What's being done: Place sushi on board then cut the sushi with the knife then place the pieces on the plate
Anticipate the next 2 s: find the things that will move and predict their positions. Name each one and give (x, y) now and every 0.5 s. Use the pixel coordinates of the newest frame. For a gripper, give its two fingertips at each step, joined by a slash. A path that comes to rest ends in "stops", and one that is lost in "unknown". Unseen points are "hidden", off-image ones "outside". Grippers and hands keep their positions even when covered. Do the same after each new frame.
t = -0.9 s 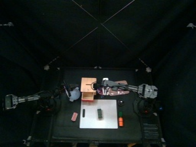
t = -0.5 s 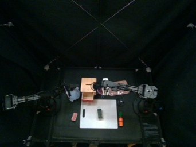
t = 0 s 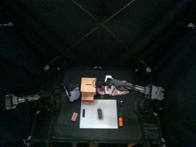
red plastic knife: (101, 89) (104, 88) (104, 94) (103, 100) (102, 103)
left gripper: (79, 84)/(80, 86) (79, 83)/(80, 86) (84, 89)/(84, 91) (88, 96)/(88, 100) (91, 102)/(91, 108)
right gripper: (101, 87)/(102, 89) (107, 87)/(107, 88) (108, 93)/(108, 94) (109, 99)/(109, 100) (108, 103)/(108, 104)

